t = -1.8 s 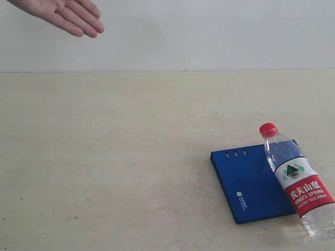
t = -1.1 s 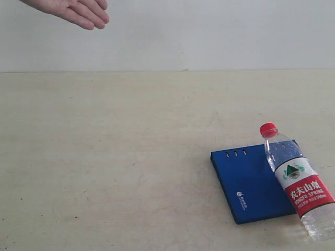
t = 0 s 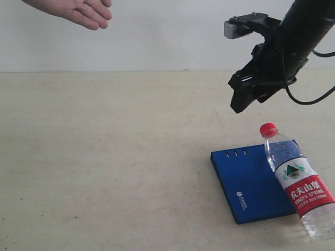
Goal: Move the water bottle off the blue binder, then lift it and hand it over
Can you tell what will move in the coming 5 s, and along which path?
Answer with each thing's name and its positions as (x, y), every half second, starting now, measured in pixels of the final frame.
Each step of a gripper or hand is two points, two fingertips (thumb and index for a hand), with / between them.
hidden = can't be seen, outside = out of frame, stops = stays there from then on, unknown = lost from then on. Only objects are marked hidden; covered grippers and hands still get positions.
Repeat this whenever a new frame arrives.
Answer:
clear water bottle with red cap: (299, 182) (299, 182) (299, 182) (297, 179) (292, 162) (275, 89) (265, 70) (278, 79) stops
human hand: (96, 0)/(110, 5) (93, 0)/(106, 6) (98, 0)/(112, 5) (99, 0)/(113, 11) (100, 0)/(113, 14) (99, 0)/(113, 1) (101, 0)/(115, 2) (97, 0)/(111, 3) (92, 0)/(106, 3) (99, 3)/(111, 24) (117, 9)/(127, 50)
robot's right gripper: (234, 110)/(256, 101) (256, 122)/(286, 111) (250, 141)/(279, 132) (253, 143)/(271, 138) (255, 114)/(269, 110) (259, 45)/(274, 40) (267, 36)/(282, 33) outside (310, 60)/(311, 60) (292, 156)/(316, 143) (286, 151)/(316, 138)

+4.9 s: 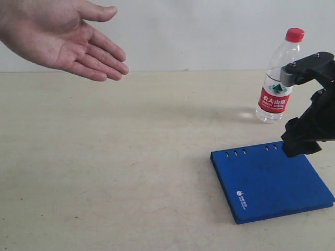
blue ring binder: (271, 180) (271, 180) (271, 180) (271, 180) (271, 180) (271, 180) (271, 180) (249, 182) (219, 186) (203, 190) (194, 194)
human hand: (116, 10)/(125, 58) (120, 4)/(135, 20) (120, 0)/(137, 2) (110, 0)/(126, 11) (101, 0)/(115, 20) (98, 0)/(111, 18) (95, 0)/(109, 15) (92, 0)/(105, 18) (90, 0)/(103, 18) (85, 0)/(98, 17) (81, 0)/(94, 18)
robot's left gripper: outside outside outside outside outside (122, 123)/(124, 124) (153, 166)/(171, 160) (170, 158)/(186, 149) (169, 149)/(186, 141) (169, 154)/(186, 147) (166, 153)/(184, 147)
robot's right gripper: (287, 153)/(317, 139) (299, 152)/(332, 141) (291, 164)/(322, 172) (296, 156)/(327, 167) (296, 156)/(326, 167) (304, 159)/(334, 172) (294, 158)/(320, 170) (277, 161)/(298, 175) (253, 135)/(266, 153) (237, 146)/(244, 156) (236, 161)/(244, 171)

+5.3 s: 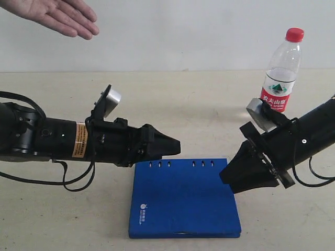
blue ring binder: (184, 198) (184, 198) (184, 198) (184, 199) (168, 198) (151, 200) (134, 203) (124, 204) (126, 204) (110, 208) (100, 209)
human hand: (83, 0)/(96, 19) (83, 0)/(96, 15) (83, 0)/(96, 14) (86, 0)/(99, 16) (84, 0)/(97, 18) (81, 0)/(95, 19) (79, 0)/(92, 20) (76, 0)/(89, 22) (73, 0)/(86, 16) (75, 0)/(88, 12) (74, 0)/(87, 10)
robot's left gripper: (165, 154)/(182, 148) (135, 165)/(156, 161) (128, 175)/(150, 173) (139, 189)/(158, 186) (156, 187)/(172, 184) (158, 173)/(174, 167) (144, 157)/(159, 148) (103, 159)/(118, 145) (93, 166)/(107, 152) (96, 158)/(109, 143) (109, 150)/(116, 142)
robot's right gripper: (220, 180)/(229, 189) (226, 190)/(242, 203) (225, 182)/(250, 197) (211, 181)/(230, 199) (207, 170)/(215, 180) (191, 179)/(199, 187) (167, 170)/(174, 178) (166, 169)/(173, 178) (166, 168)/(173, 179) (166, 167)/(173, 181) (141, 169)/(149, 183)

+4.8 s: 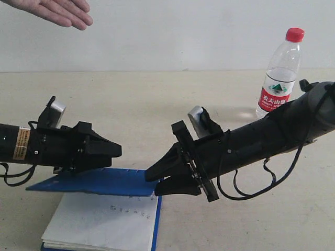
blue ring binder: (100, 210) (99, 207) (99, 203) (106, 194) (143, 200) (164, 209) (156, 212) (158, 215) (160, 216) (162, 215) (163, 216)
human hand: (75, 0)/(88, 10) (73, 0)/(86, 10) (72, 0)/(85, 13) (72, 0)/(85, 12) (73, 0)/(87, 11) (75, 0)/(88, 11) (76, 0)/(89, 14) (77, 0)/(90, 18) (78, 0)/(91, 19) (80, 0)/(93, 21) (80, 0)/(93, 22)
robot's left gripper: (112, 162)/(123, 151) (106, 148)/(113, 141) (108, 141)/(114, 134) (107, 142)/(117, 132) (107, 142)/(115, 149) (141, 151)/(147, 168) (147, 173)/(150, 185) (148, 175)/(150, 182) (147, 177)/(149, 180) stops
robot's right gripper: (144, 176)/(153, 190) (139, 159)/(146, 174) (139, 150)/(145, 165) (145, 171)/(145, 172) (194, 189)/(195, 189) (212, 183)/(212, 183) (201, 185)/(201, 184) (193, 156)/(194, 156) (196, 157)/(196, 157) (200, 175)/(216, 156) (189, 166)/(206, 148)

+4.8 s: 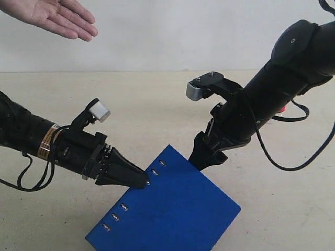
blue ring binder: (163, 216) (163, 216) (162, 216) (160, 216) (162, 216) (167, 213) (173, 207) (180, 179) (186, 118) (166, 78) (138, 44)
human hand: (81, 0)/(94, 21) (80, 0)/(93, 22) (79, 0)/(92, 23) (79, 0)/(92, 24) (78, 0)/(91, 24) (77, 0)/(90, 25) (76, 0)/(89, 27) (88, 0)/(104, 22) (122, 0)/(143, 9) (123, 15)/(139, 10) (116, 33)/(125, 16)
robot's left gripper: (147, 179)/(148, 183) (147, 179)/(149, 182) (147, 179)/(149, 182) (146, 180)/(148, 183) (147, 179)/(149, 182) (148, 178)/(149, 182) (148, 180)/(149, 184) (129, 141)/(130, 142) (53, 91)/(56, 92) (19, 161)/(22, 161) (18, 159)/(21, 160)
robot's right gripper: (190, 170)/(208, 153) (181, 151)/(196, 135) (179, 168)/(193, 155) (169, 168)/(179, 162) (168, 168)/(182, 159) (176, 183)/(192, 170) (162, 177)/(166, 174) (178, 147)/(179, 143) (199, 98)/(202, 93) (144, 25)/(150, 19) (138, 12)/(145, 6)

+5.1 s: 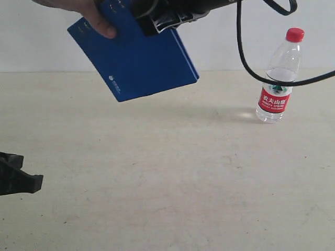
blue ring binder: (135, 47) (87, 20) (79, 11) (106, 18) hidden hidden hidden hidden hidden hidden hidden
human hand: (113, 35)/(121, 17) outside outside (81, 0)/(86, 41) (13, 0)/(27, 3) (9, 0)/(26, 0) (10, 0)/(27, 0) (8, 2)/(32, 1) (10, 4)/(47, 2) (14, 2)/(43, 1) (15, 0)/(39, 0)
robot's left gripper: (18, 159)/(21, 160) outside outside outside outside outside outside outside stops
robot's right gripper: (136, 12)/(148, 2) outside outside outside outside outside outside outside outside outside outside

